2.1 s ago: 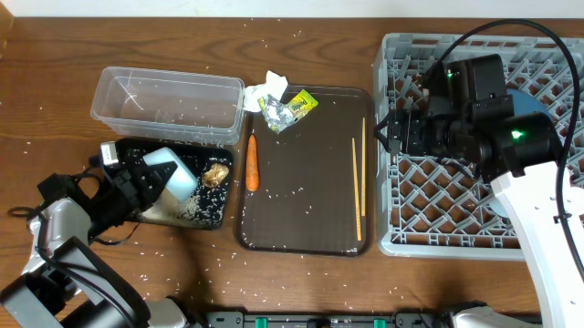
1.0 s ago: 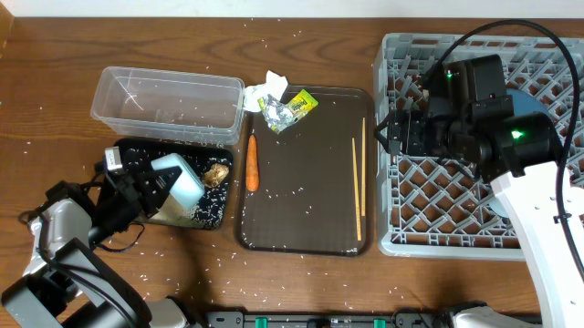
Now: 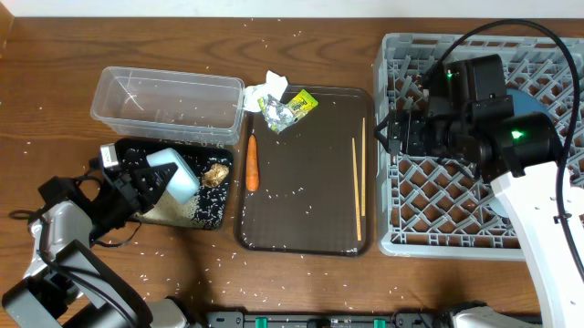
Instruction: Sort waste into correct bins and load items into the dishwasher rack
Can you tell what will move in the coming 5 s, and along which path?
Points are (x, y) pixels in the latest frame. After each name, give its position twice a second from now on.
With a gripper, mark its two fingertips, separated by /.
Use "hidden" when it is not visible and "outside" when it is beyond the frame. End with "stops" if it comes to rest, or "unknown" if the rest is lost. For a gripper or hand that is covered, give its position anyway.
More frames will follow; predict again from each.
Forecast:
light blue bowl: (173, 176) (176, 173) (188, 125) (225, 89) (358, 104) (424, 111) (434, 122) (428, 125) (416, 137) stops
robot's left gripper: (176, 166)/(176, 166) (176, 161)/(176, 160) (179, 148)/(179, 148) (244, 78)/(244, 78) (368, 93)/(368, 93) (440, 102)/(440, 101) (445, 111)/(446, 111) (437, 113)/(437, 112) (416, 122)/(431, 109) (392, 109)/(407, 92) (346, 84)/(353, 66)
robot's right gripper: (379, 131)/(418, 134) (379, 132)/(418, 135) (378, 129)/(419, 132) (431, 129)/(475, 136) (433, 133)/(478, 141) (433, 140)/(478, 148) stops

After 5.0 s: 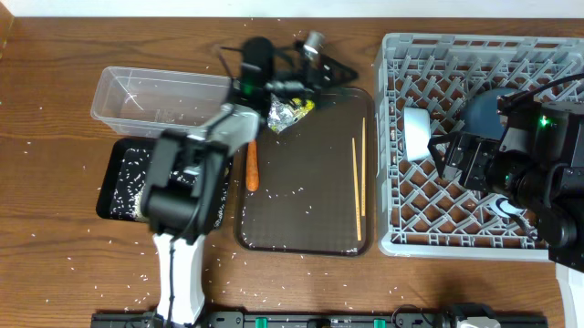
orange carrot: (252, 164) (252, 164) (252, 164) (252, 164) (254, 163) (261, 162) (259, 166) (226, 170) (191, 184) (197, 192) (198, 193)
robot's left gripper: (346, 84)/(353, 66) (265, 20)/(267, 1) (215, 119)/(256, 103) (236, 174)/(278, 174) (242, 174)/(273, 173) (250, 170)/(269, 169) (258, 171)/(263, 170) (225, 174)/(230, 174) (186, 197)/(189, 193) (184, 176)/(206, 157) (259, 102)/(294, 111)
robot's right gripper: (433, 143)/(478, 151) (432, 138)/(479, 145) (396, 122)/(438, 125) (386, 126)/(426, 129) (386, 128)/(426, 131) (386, 128)/(426, 132) (386, 132)/(427, 136) stops

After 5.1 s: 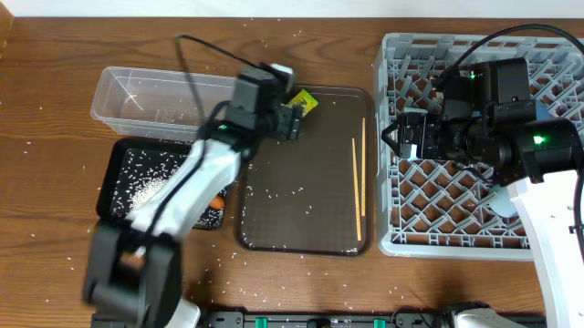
yellow-green foil wrapper: (287, 110) (287, 110) (283, 99) (262, 90) (222, 100) (183, 110) (175, 112) (175, 112) (175, 112) (172, 112) (170, 112)
crumpled white napkin: hidden (265, 92) (265, 92) hidden hidden hidden hidden (286, 93) hidden (213, 117) (213, 117)
robot's left gripper: (267, 101)/(300, 111) (274, 116)/(300, 124) (291, 133)/(292, 134) (248, 95)/(249, 96) (208, 88)/(241, 83) (267, 80)/(297, 92) (277, 96)/(295, 106) (296, 118)/(297, 119) (239, 80)/(240, 80) (191, 89)/(235, 91) (153, 155)/(205, 147)
robot's right gripper: (386, 134)/(427, 137) (386, 138)/(427, 141) (386, 139)/(427, 142) (386, 140)/(427, 143) (386, 139)/(427, 142) (386, 139)/(427, 142) (386, 143)/(428, 147) (387, 145)/(428, 149) (387, 145)/(428, 149) (387, 144)/(427, 147) (346, 156)/(385, 152)

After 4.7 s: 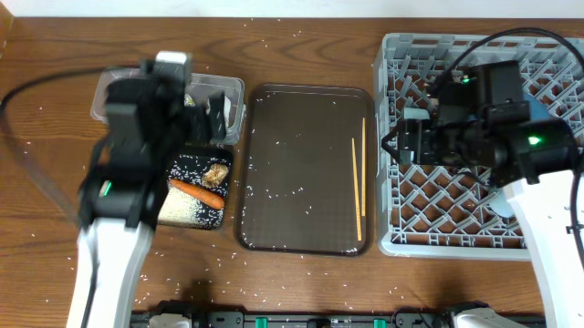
wooden chopstick: (356, 189) (356, 189) (353, 190) (340, 194) (365, 166) (406, 159) (434, 180) (439, 184) hidden hidden hidden
robot's left gripper: (168, 94)/(220, 96) (150, 185)/(200, 171) (156, 207)/(204, 190) stops
robot's right gripper: (385, 142)/(421, 144) (318, 164)/(359, 159) (328, 177)/(357, 177) (332, 182)/(332, 182) (348, 153)/(348, 153) (451, 120)/(451, 120) (442, 130)/(442, 130) (376, 155)/(394, 149) (337, 157)/(363, 152) (338, 171)/(362, 171) (329, 176)/(344, 174)

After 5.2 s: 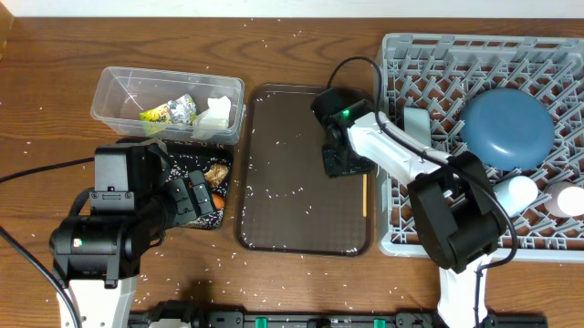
wooden chopstick: (365, 167) (363, 167) (340, 167) (341, 168) (408, 141) (462, 136) (455, 153) (452, 159) stops
robot's right gripper: (336, 172)/(354, 170) (346, 169)/(365, 169) (336, 172)/(343, 171) (337, 175)/(337, 175) (391, 129)/(391, 129) (460, 146)/(460, 146) (445, 147)/(467, 150) (417, 133)/(464, 134) (413, 170)/(462, 166) (448, 180)/(514, 158) (424, 212)/(478, 194)

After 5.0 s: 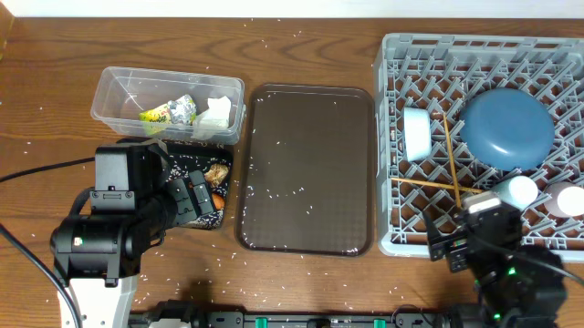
robot's left gripper: (158, 206)/(206, 188) (158, 206)/(206, 188) (158, 206)/(206, 188) (158, 206)/(206, 188) (158, 206)/(206, 188) (149, 185)/(198, 169) (157, 170)/(206, 168) (171, 185)/(216, 185) stops
robot's right gripper: (424, 212)/(478, 194) (408, 208)/(456, 191) (404, 197)/(454, 179) stops

